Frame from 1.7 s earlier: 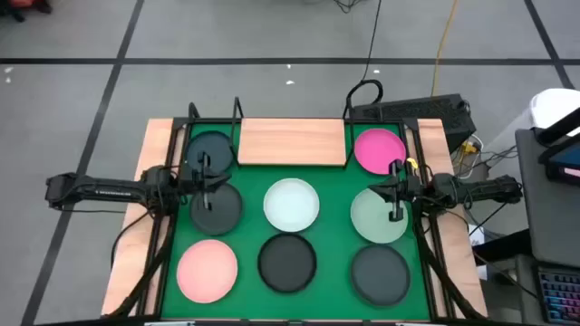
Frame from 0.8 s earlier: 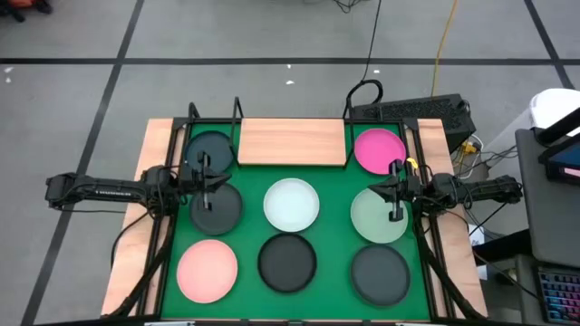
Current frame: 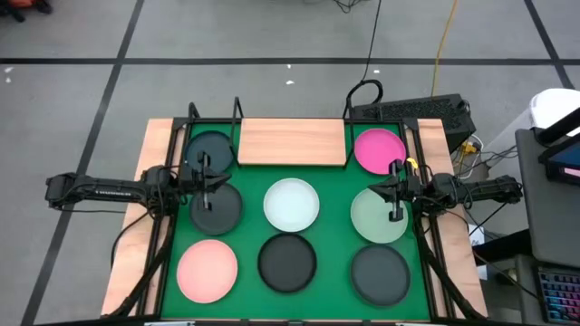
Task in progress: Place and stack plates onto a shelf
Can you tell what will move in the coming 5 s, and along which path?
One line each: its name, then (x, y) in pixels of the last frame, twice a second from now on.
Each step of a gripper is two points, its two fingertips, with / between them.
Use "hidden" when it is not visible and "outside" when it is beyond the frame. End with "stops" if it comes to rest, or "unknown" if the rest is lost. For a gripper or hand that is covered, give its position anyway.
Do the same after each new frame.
robot's right gripper: (367, 188)/(367, 188) (367, 188)/(367, 188) (367, 188)/(367, 188) (367, 188)/(367, 188) (367, 188)/(367, 188) (367, 188)/(367, 188) (367, 188)/(367, 188) (368, 188)/(368, 188) (372, 184)/(372, 184) (369, 182)/(369, 182) (351, 186)/(352, 183)

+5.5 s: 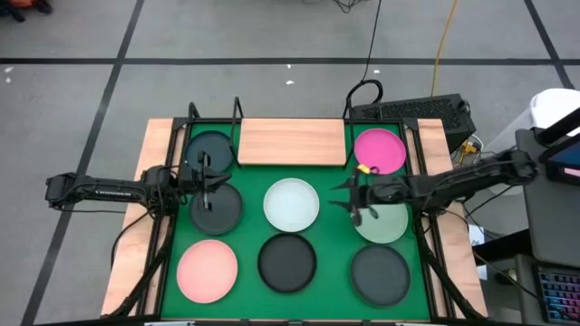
white plate: (291, 205) (291, 205) (292, 205) (297, 197) (303, 171) (311, 129) (310, 137) stops
robot's right gripper: (328, 201)/(328, 191) (320, 219)/(318, 209) (315, 223)/(312, 214) (313, 219)/(312, 216) (308, 195)/(308, 195) (310, 151)/(310, 150) (307, 160)/(307, 159) (309, 160)/(309, 156) (310, 153)/(312, 146) (339, 164)/(340, 158) (347, 170)/(348, 164)

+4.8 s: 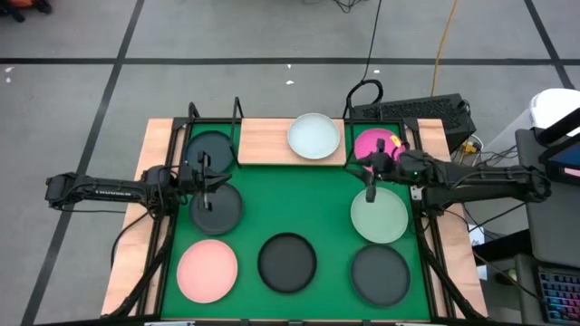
robot's left gripper: (232, 177)/(232, 177) (232, 177)/(232, 177) (232, 177)/(232, 177) (232, 177)/(232, 177) (232, 177)/(232, 177) (237, 173)/(237, 173) (237, 176)/(237, 176) (225, 176)/(225, 176) (220, 170)/(223, 173) (216, 171)/(219, 174) (216, 171)/(218, 172)

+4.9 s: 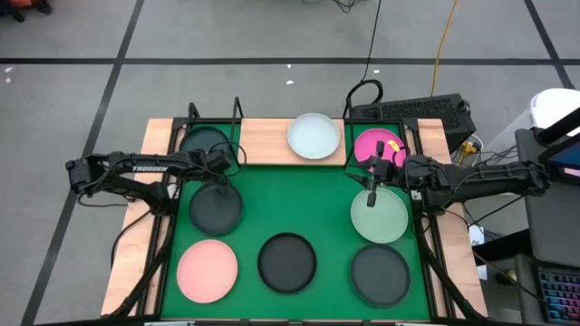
dark teal plate: (205, 149) (203, 150) (200, 108) (260, 104) (298, 112) (308, 122) (311, 129) (314, 135) stops
robot's left gripper: (215, 170)/(218, 173) (219, 164)/(219, 165) (222, 127)/(222, 127) (275, 118)/(275, 118) (304, 137)/(304, 137) (308, 145)/(308, 146) (309, 142)/(310, 150) (298, 137)/(299, 147) (284, 156)/(284, 166) (262, 158)/(264, 168) (262, 159)/(264, 168)
robot's right gripper: (345, 172)/(346, 165) (345, 172)/(346, 165) (345, 172)/(347, 166) (346, 171)/(347, 164) (353, 167)/(355, 160) (353, 168)/(355, 161) (353, 168)/(355, 161) (353, 170)/(354, 163) (353, 172)/(354, 165) (353, 167)/(354, 161) (356, 196)/(357, 191)

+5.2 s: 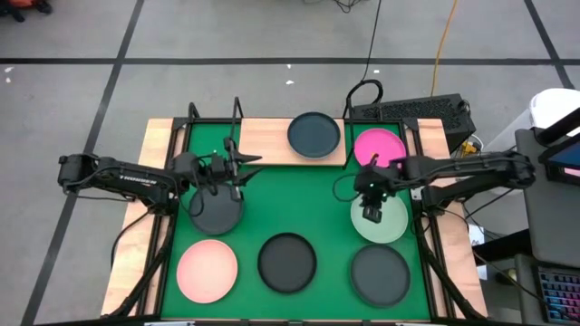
light green plate: (379, 215) (379, 215) (379, 213) (377, 209) (364, 199) (340, 192) (323, 150) (313, 127) stops
robot's left gripper: (262, 158)/(263, 168) (261, 156)/(262, 166) (261, 158)/(262, 168) (261, 160)/(261, 170) (261, 163)/(261, 173) (260, 163)/(260, 173) (258, 162)/(258, 171) (257, 160)/(258, 171) (257, 161)/(258, 171) (266, 164)/(267, 173) (268, 175)/(270, 183)
robot's right gripper: (360, 206)/(361, 200) (353, 223)/(354, 217) (353, 226)/(355, 220) (355, 227)/(358, 222) (359, 224)/(359, 224) (329, 217)/(329, 217) (304, 153)/(304, 153) (307, 152)/(308, 150) (310, 149)/(312, 143) (322, 175)/(323, 168) (342, 179)/(343, 171)

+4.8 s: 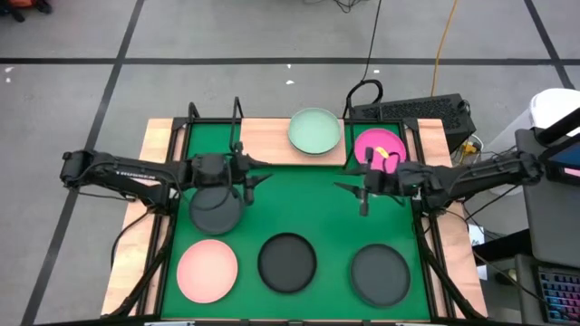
light pink plate: (207, 271) (207, 271) (207, 271) (207, 271) (207, 271) (209, 273) (225, 278) (252, 244) (286, 169) (305, 131) (311, 122)
robot's left gripper: (272, 166)/(274, 175) (264, 194)/(265, 202) (243, 220)/(245, 227) (228, 244)/(228, 252) (232, 243)/(230, 251) (230, 249)/(228, 255) (229, 253)/(229, 253) (260, 214)/(260, 214) (283, 139)/(283, 139) (293, 101)/(293, 102) (295, 101)/(296, 102)
robot's right gripper: (335, 181)/(336, 174) (344, 179)/(345, 171) (345, 179)/(345, 171) (345, 179)/(345, 172) (345, 179)/(346, 172) (345, 180)/(345, 172) (345, 180)/(345, 172) (345, 180)/(345, 173) (350, 181)/(351, 174) stops

